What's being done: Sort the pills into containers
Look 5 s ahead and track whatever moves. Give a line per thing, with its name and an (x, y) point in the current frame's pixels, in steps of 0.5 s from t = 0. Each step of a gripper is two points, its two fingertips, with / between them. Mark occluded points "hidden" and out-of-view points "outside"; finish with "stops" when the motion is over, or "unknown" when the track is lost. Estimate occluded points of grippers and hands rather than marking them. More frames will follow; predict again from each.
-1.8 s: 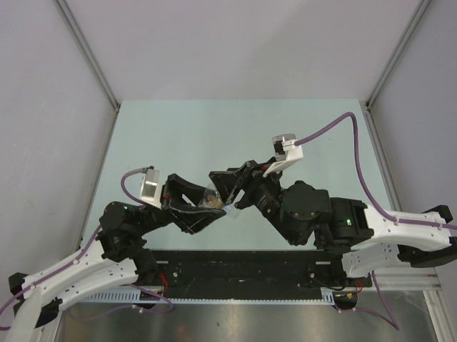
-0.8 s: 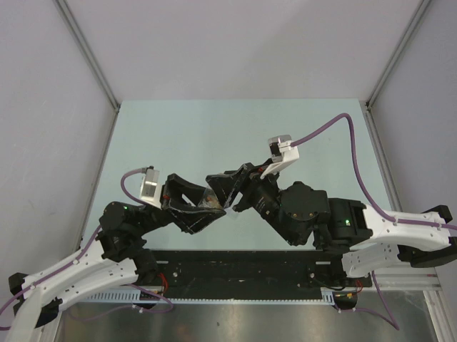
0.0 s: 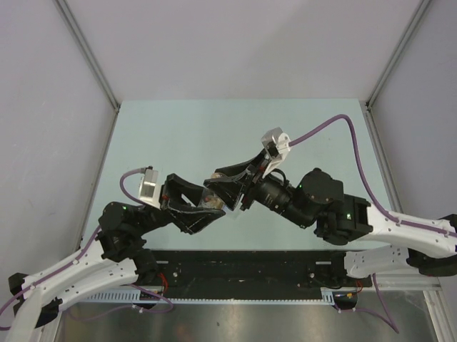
clear pill bottle: (213, 196) (214, 202) (215, 207) (215, 204) (214, 199) (219, 201) (225, 204) (226, 209) (222, 213) (218, 214) hidden
orange bottle cap: (218, 180) (221, 187) (225, 193) (228, 193) (233, 194) (245, 169) hidden hidden hidden hidden hidden
robot's left gripper: (225, 194)/(226, 209) (227, 198)/(226, 215) (227, 203)/(226, 220) (226, 200)/(224, 218) (226, 197)/(226, 214) (227, 198)/(228, 213) (228, 208)/(232, 219) (225, 214)/(233, 222) (217, 214)/(226, 221) stops
robot's right gripper: (205, 180)/(214, 171) (212, 196)/(210, 182) (218, 205)/(213, 188) (217, 201)/(210, 185) (226, 205)/(218, 189) (231, 174)/(229, 159) (251, 161)/(260, 155) (269, 175)/(279, 170) (272, 182)/(282, 178) stops

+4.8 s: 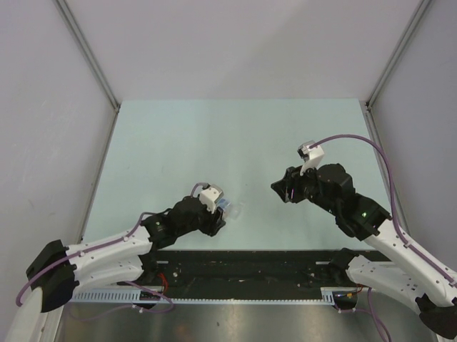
robot's left gripper: (215, 214)/(225, 222) (217, 217)/(226, 225) (221, 219)/(230, 228) (222, 219)/(231, 228) (220, 219)/(230, 228) (220, 220)/(229, 228) (220, 216)/(229, 224) (218, 214)/(228, 221) (216, 217)/(226, 225) (217, 214)/(226, 221) (215, 210)/(225, 218)

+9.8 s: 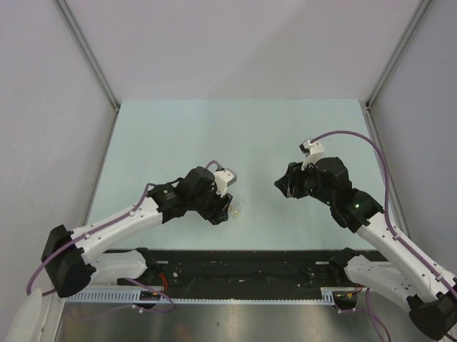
clear pill bottle: hidden (212, 186) (196, 178) (207, 177) (232, 177) (240, 173) (243, 173) (241, 176) (239, 180) (239, 184) (236, 183)
robot's left gripper: (218, 209)/(227, 218) (205, 189)/(216, 198) (196, 178)/(207, 190) (214, 173)/(219, 190) (238, 175)/(242, 192) (247, 170)/(251, 187) (250, 170)/(254, 187) (249, 171)/(253, 188) (247, 175)/(250, 191) (247, 181)/(249, 198) (245, 178)/(248, 195)
robot's right gripper: (277, 182)/(286, 179) (280, 179)/(289, 176) (282, 176)/(291, 174) (278, 142)/(282, 140) (265, 130)/(265, 131) (249, 148)/(251, 147) (248, 149)/(251, 147) (239, 157)/(243, 151) (236, 164)/(241, 155) (232, 175)/(237, 163) (228, 170)/(235, 159)

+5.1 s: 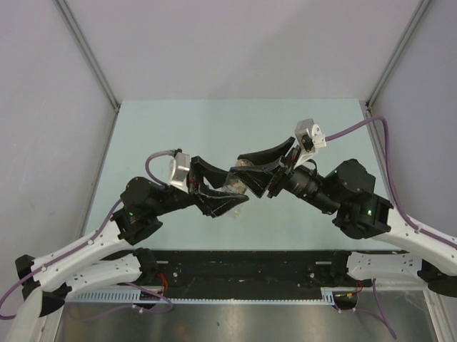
clear pill bottle: (236, 182) (231, 179) (227, 177) (224, 174) (228, 163) (227, 158) (224, 160) (232, 175) (237, 186) (239, 192) (241, 196)
orange bottle cap: (243, 166) hidden hidden hidden (230, 150) (225, 146) (220, 148) (229, 164) (236, 175) (239, 181) (242, 186)
robot's left gripper: (245, 177)/(248, 194) (241, 163)/(249, 177) (239, 162)/(248, 174) (237, 162)/(247, 175) (236, 157)/(245, 171) (232, 151)/(243, 164) (232, 157)/(240, 172) (243, 176)/(246, 194) (249, 186)/(250, 205) (250, 189)/(250, 208) (252, 194)/(252, 214)
robot's right gripper: (228, 169)/(235, 158) (224, 151)/(236, 145) (227, 150)/(241, 147) (223, 153)/(239, 149) (220, 164)/(241, 156) (220, 186)/(237, 172) (254, 164)/(263, 156) (248, 197)/(259, 162) (240, 213)/(245, 175) (237, 213)/(242, 175) (234, 209)/(239, 172)

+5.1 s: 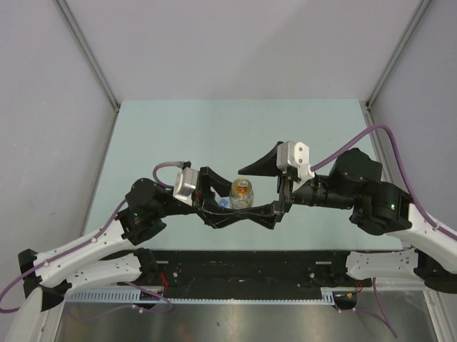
robot's right gripper: (233, 209)/(238, 172) (230, 218)/(231, 179) (238, 221)/(238, 181) (248, 227)/(247, 186) (250, 222)/(252, 181) (242, 207)/(249, 167) (232, 206)/(236, 167) (226, 215)/(226, 175) (232, 219)/(230, 180) (232, 210)/(231, 183) (231, 199)/(232, 181)

